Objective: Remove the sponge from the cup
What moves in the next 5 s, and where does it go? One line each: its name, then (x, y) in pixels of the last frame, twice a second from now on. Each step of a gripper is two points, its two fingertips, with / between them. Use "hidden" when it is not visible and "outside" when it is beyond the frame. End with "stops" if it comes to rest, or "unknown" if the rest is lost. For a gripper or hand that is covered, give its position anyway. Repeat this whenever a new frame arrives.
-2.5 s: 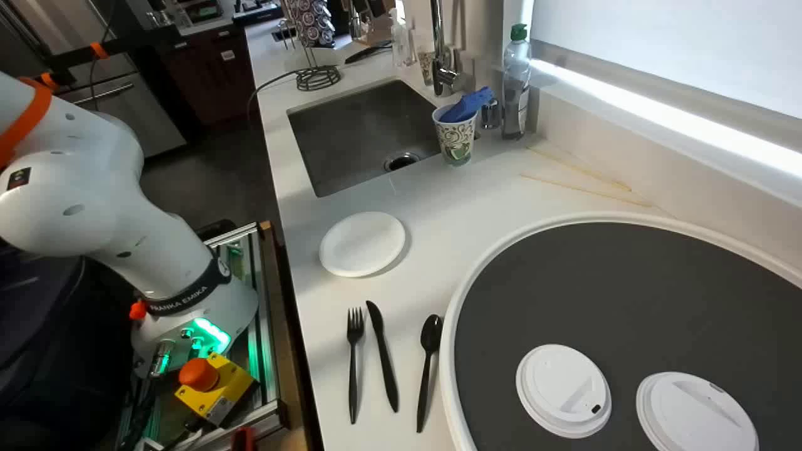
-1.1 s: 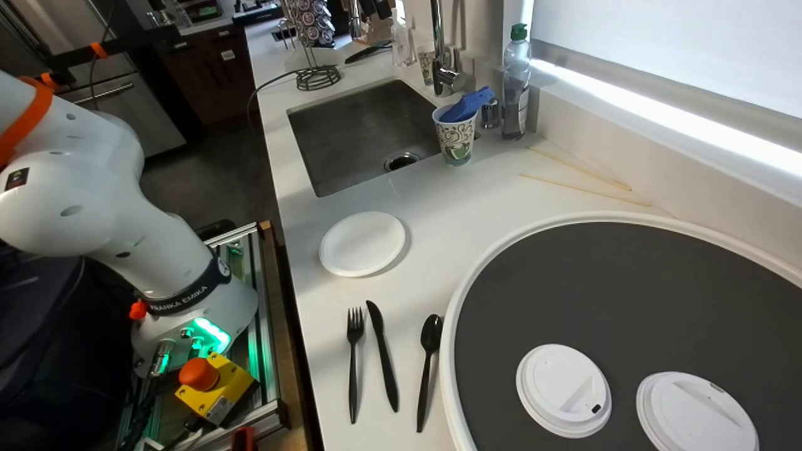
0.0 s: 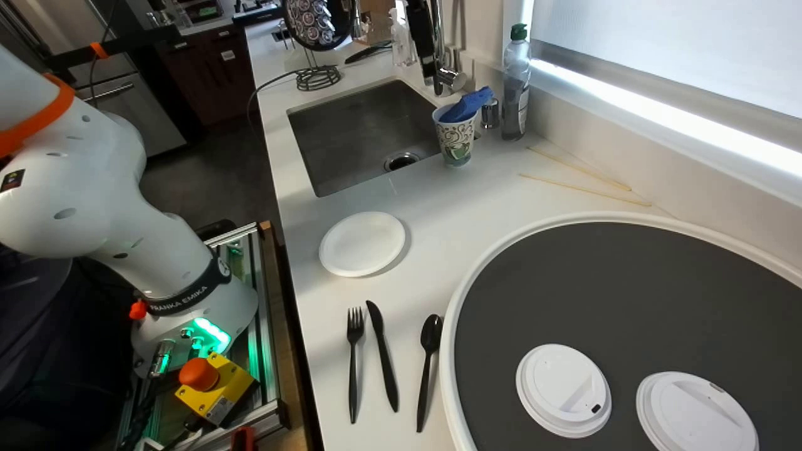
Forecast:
gripper: (432, 76)/(427, 57) (434, 78)/(429, 59) (448, 89)/(442, 64) (468, 87)/(457, 57) (483, 84)/(470, 55) (495, 95)/(479, 67) (499, 100)/(478, 73) (497, 103)/(473, 78) (490, 106)/(472, 90) (485, 105)/(475, 96) (482, 100)/(480, 98)

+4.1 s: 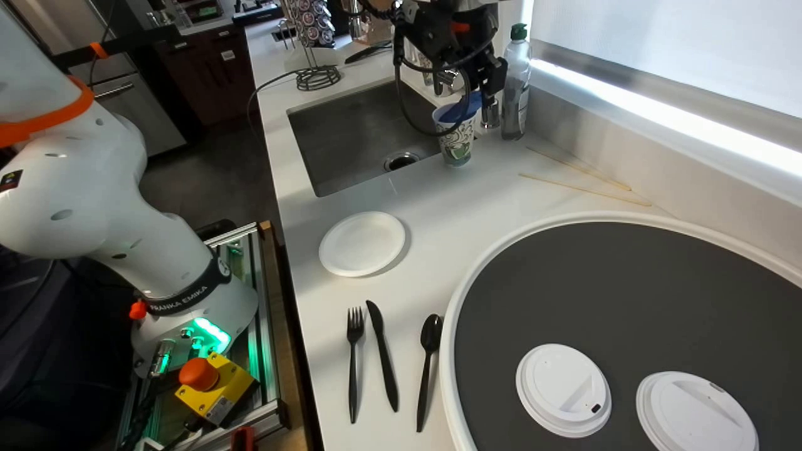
blue sponge: (465, 108) (467, 108) (469, 106) (470, 101) (471, 93) (474, 85) (483, 71) (486, 78) (475, 112) (464, 145) (452, 172)
gripper: (488, 106)/(472, 92) (484, 104)/(476, 97) (482, 98)/(481, 97) (484, 87)/(482, 86) (485, 76)/(483, 75) (485, 70)/(483, 69) (495, 51)/(492, 50) (514, 45)/(512, 44) (528, 90)/(526, 88) (496, 133)/(494, 131) (458, 158)/(457, 156)

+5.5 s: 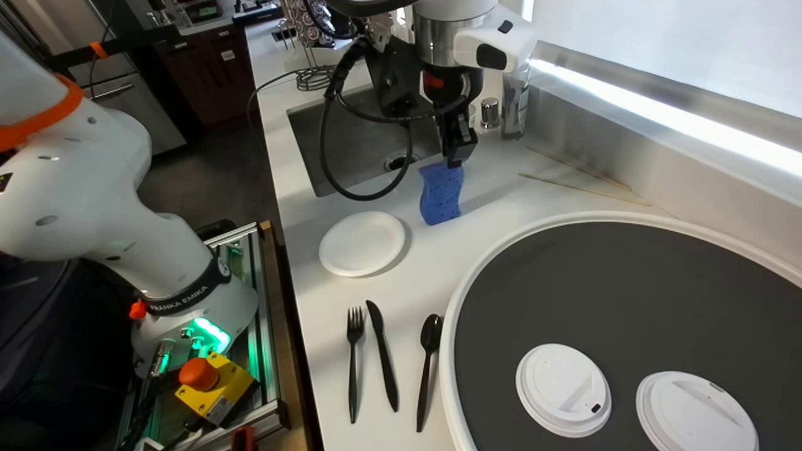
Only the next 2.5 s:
blue sponge: (441, 192) (425, 187) (417, 197) stops
gripper: (453, 168)/(449, 158) (459, 173)/(447, 142) (464, 171)/(451, 134) (470, 154)/(455, 117) (453, 128)/(432, 95) (426, 122)/(401, 93)

